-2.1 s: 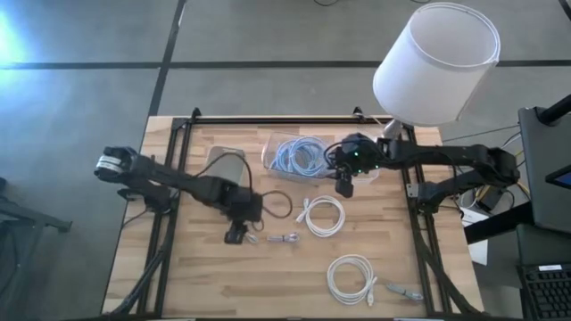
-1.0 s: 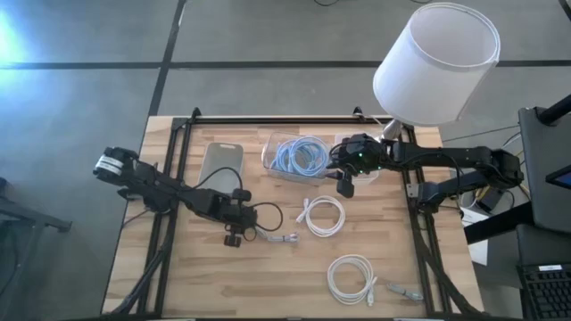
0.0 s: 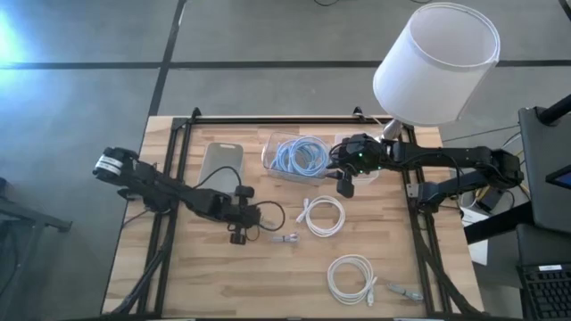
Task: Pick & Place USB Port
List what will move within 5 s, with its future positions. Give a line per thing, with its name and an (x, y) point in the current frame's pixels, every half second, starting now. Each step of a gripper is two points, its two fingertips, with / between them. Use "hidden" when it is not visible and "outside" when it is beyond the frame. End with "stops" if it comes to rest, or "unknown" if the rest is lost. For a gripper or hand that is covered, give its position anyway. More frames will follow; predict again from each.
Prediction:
short grey USB adapter: (259, 220) (245, 195) (231, 170) hidden hidden hidden hidden (225, 160) stops
short silver USB adapter: (283, 238) (283, 238) (283, 238) (283, 238) (283, 238) (283, 238) (283, 238) (283, 238) (283, 238) (284, 238) (254, 205)
robot's left gripper: (258, 218)/(257, 218) (244, 180)/(244, 180) (216, 168)/(216, 168) (221, 162)/(221, 163) (223, 159)/(223, 160) (222, 153)/(223, 160) (245, 159)/(247, 164) (279, 218)/(278, 225) (279, 236)/(278, 242) (278, 236)/(278, 239) (259, 207)/(259, 208)
robot's right gripper: (326, 175)/(327, 169) (326, 176)/(326, 171) (325, 176)/(326, 171) (323, 175)/(324, 169) (324, 175)/(324, 170) (324, 175)/(325, 171) (327, 182)/(328, 177) (327, 189)/(327, 184) stops

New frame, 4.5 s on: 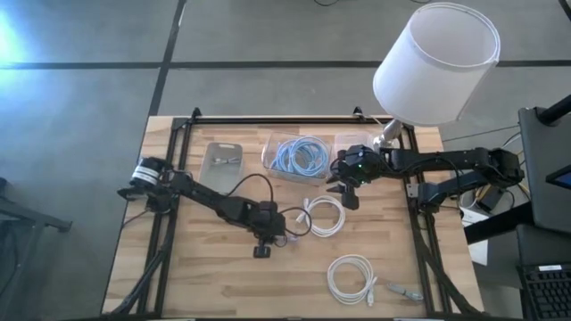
short silver USB adapter: (284, 238) (254, 205) (232, 178) (226, 166) hidden hidden hidden (227, 169) stops
robot's left gripper: (278, 236)/(278, 239) (259, 207)/(259, 208) (220, 176)/(220, 177) (213, 171)/(213, 172) (223, 169)/(223, 170) (222, 169)/(221, 174) (226, 159)/(226, 167) (239, 146)/(240, 153) (249, 143)/(251, 150) stops
robot's right gripper: (327, 190)/(327, 184) (327, 190)/(326, 184) (327, 190)/(326, 183) (327, 190)/(326, 183) (327, 190)/(326, 184) (327, 190)/(326, 183) (326, 190)/(326, 183) (326, 199)/(325, 191) (349, 232)/(349, 225) (375, 266)/(377, 259) (385, 289)/(389, 282)

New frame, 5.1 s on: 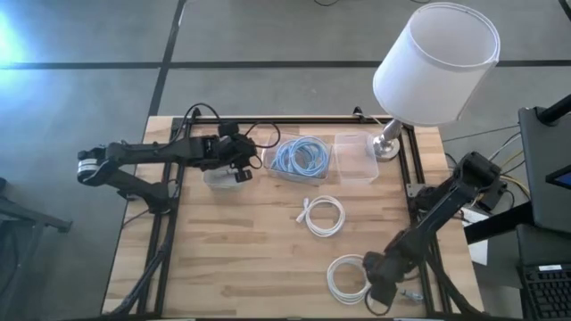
short grey USB adapter: (404, 292) (404, 292) (404, 292) (406, 291) hidden hidden hidden (311, 178) (293, 177) stops
robot's left gripper: (249, 144)/(251, 152) (253, 141)/(256, 149) (254, 141)/(257, 148) (254, 141)/(257, 148) (255, 141)/(257, 148) (263, 156)/(264, 163) (278, 166)/(278, 174) (282, 171)/(282, 179) (292, 174)/(293, 181) stops
robot's right gripper: (386, 293)/(389, 286) (394, 295)/(398, 287) (393, 293)/(398, 286) (394, 290)/(397, 286) (385, 288)/(385, 288) (354, 224)/(354, 223) (337, 188)/(337, 188) (304, 176)/(304, 175) (288, 178)/(288, 177) (287, 177)/(287, 175) (291, 183)/(291, 177)

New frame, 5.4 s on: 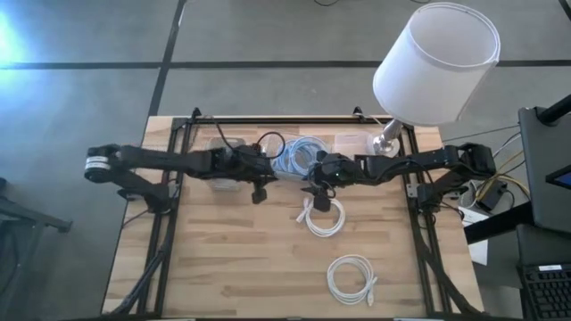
robot's left gripper: (278, 174)/(279, 177) (238, 158)/(239, 161) (226, 158)/(227, 161) (225, 165)/(226, 168) (225, 157)/(227, 165) (229, 145)/(232, 152) (242, 144)/(245, 151) (256, 154)/(258, 161) stops
robot's right gripper: (302, 188)/(302, 180) (302, 189)/(303, 181) (301, 189)/(302, 180) (301, 189)/(302, 180) (302, 189)/(302, 181) (312, 196)/(312, 188) (322, 199)/(322, 191) (327, 202)/(327, 194) (329, 202)/(329, 195) (330, 203)/(331, 197) (328, 207)/(329, 201)

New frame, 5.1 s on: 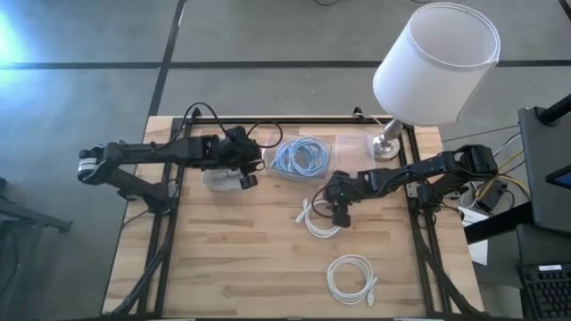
small coiled white cable: (321, 217) (321, 217) (319, 219) (319, 219) (319, 218) (325, 216) (341, 178) (352, 151) stops
robot's right gripper: (326, 207)/(327, 201) (326, 207)/(326, 201) (334, 217)/(333, 210) (335, 234)/(332, 228) (334, 234)/(332, 231) (334, 235)/(334, 234) (343, 199)/(343, 199) (349, 169)/(349, 169) (345, 163)/(345, 163) (345, 165)/(347, 163) (345, 170)/(348, 164)

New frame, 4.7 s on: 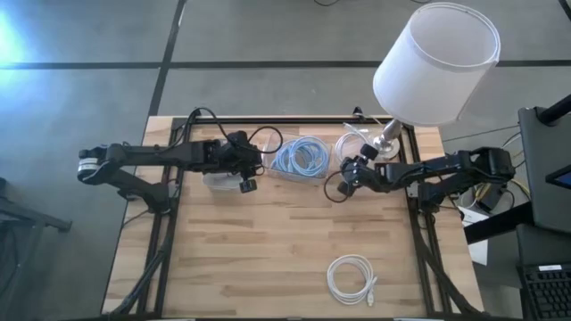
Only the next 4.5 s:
large coiled white cable: (352, 279) (352, 279) (352, 279) (352, 279) (352, 279) (352, 279) (350, 280) (350, 266) (349, 240) (349, 214)
robot's right gripper: (344, 165)/(346, 161) (345, 175)/(347, 168) (349, 211)/(350, 205) (350, 230)/(349, 223) (355, 251)/(354, 245) (353, 254)/(353, 248) (352, 263)/(351, 257) (347, 266)/(347, 260) (346, 257)/(346, 257) (352, 223)/(352, 223)

